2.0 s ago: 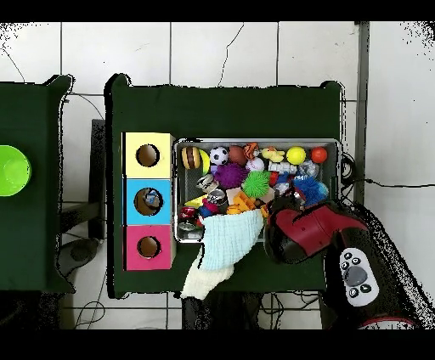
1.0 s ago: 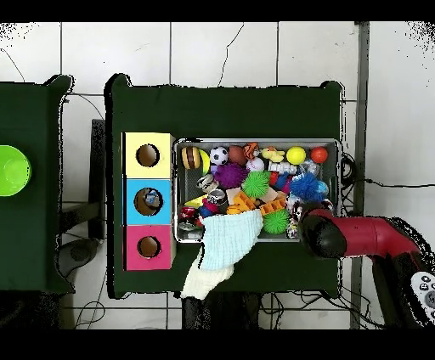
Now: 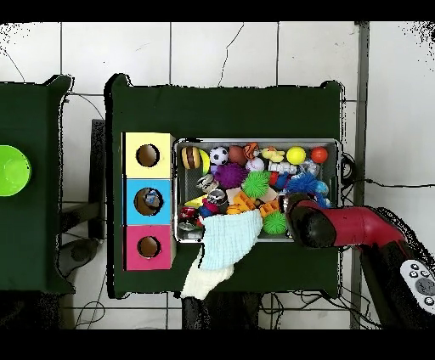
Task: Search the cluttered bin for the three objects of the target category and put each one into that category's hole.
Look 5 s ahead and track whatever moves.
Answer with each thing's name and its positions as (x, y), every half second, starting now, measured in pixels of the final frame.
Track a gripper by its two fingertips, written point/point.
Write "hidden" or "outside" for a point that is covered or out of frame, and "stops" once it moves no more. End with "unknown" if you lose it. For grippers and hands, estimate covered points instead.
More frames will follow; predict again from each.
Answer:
crushed clear plastic bottle: (290, 200) (289, 200) (290, 200) (290, 200) (290, 200) (290, 200) (290, 200) (292, 195) (300, 194) (303, 188) (307, 181)
gripper: (294, 193)/(294, 193) (292, 199)/(292, 199) (292, 210)/(292, 210) (282, 211)/(296, 210) (267, 218)/(280, 215) (267, 222)/(279, 217) (279, 217)/(291, 212) (277, 211)/(289, 205) (281, 211)/(291, 204) (285, 206)/(295, 199) (303, 198)/(315, 192)

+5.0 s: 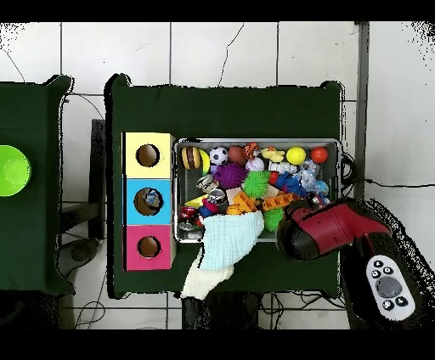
gripper: (302, 199)/(313, 193) (321, 188)/(335, 183) (313, 182)/(328, 178) (298, 193)/(311, 189) (288, 192)/(300, 187) (283, 184)/(295, 178) (284, 181)/(296, 174) (297, 184)/(307, 176) (302, 184)/(311, 176) (306, 181)/(307, 179) (310, 178)/(311, 177)

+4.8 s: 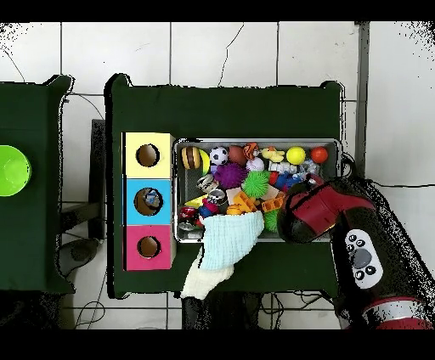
crushed clear plastic bottle: (305, 183) hidden hidden hidden hidden hidden hidden (150, 199) stops
gripper: (309, 177)/(310, 176) (318, 192)/(320, 192) (300, 199)/(302, 199) (237, 192)/(239, 191) (189, 201)/(191, 201) (155, 210)/(157, 210) (139, 201)/(141, 201) (158, 193)/(160, 194) stops

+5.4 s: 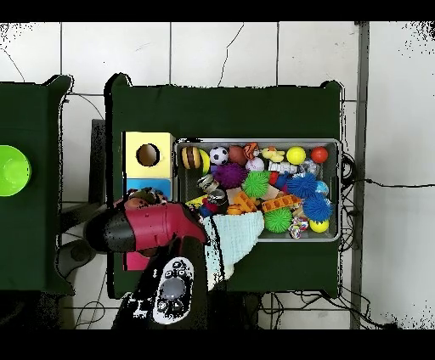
gripper: (159, 190)/(161, 191) (158, 191)/(160, 191) (156, 191)/(158, 192) (155, 189)/(157, 189) (156, 189)/(158, 189) (151, 188)/(163, 192) (150, 190)/(162, 194) (147, 201)/(160, 205) (144, 201)/(157, 205) (146, 200)/(159, 204) (150, 199)/(163, 203)

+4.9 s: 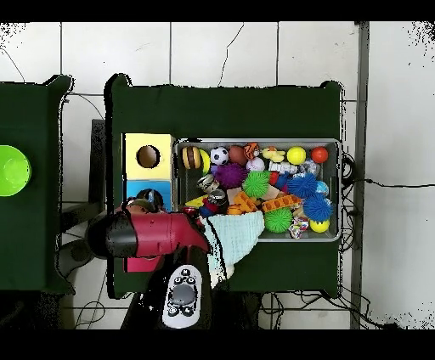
gripper: (150, 199)/(162, 203) (150, 199)/(163, 203) (144, 200)/(157, 204) (141, 204)/(155, 207) (146, 211)/(155, 214) (150, 221)/(150, 221) (158, 218)/(158, 218) (167, 208)/(167, 208) (167, 208)/(167, 208) (167, 208)/(167, 208) (163, 215)/(163, 215)

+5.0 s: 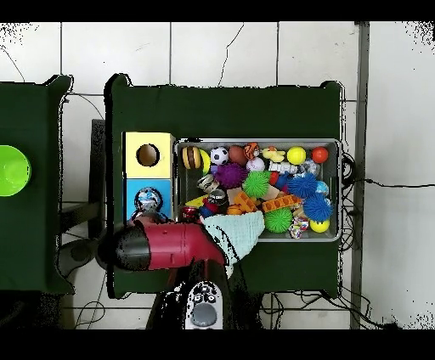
gripper: (163, 214)/(163, 214) (157, 223)/(157, 223) (160, 223)/(160, 223) (162, 218)/(162, 218) (154, 215)/(154, 215) (154, 215)/(154, 215) (154, 214)/(154, 214) (152, 218)/(152, 218) (151, 217)/(151, 217) (152, 217)/(152, 217) (153, 212)/(153, 212)

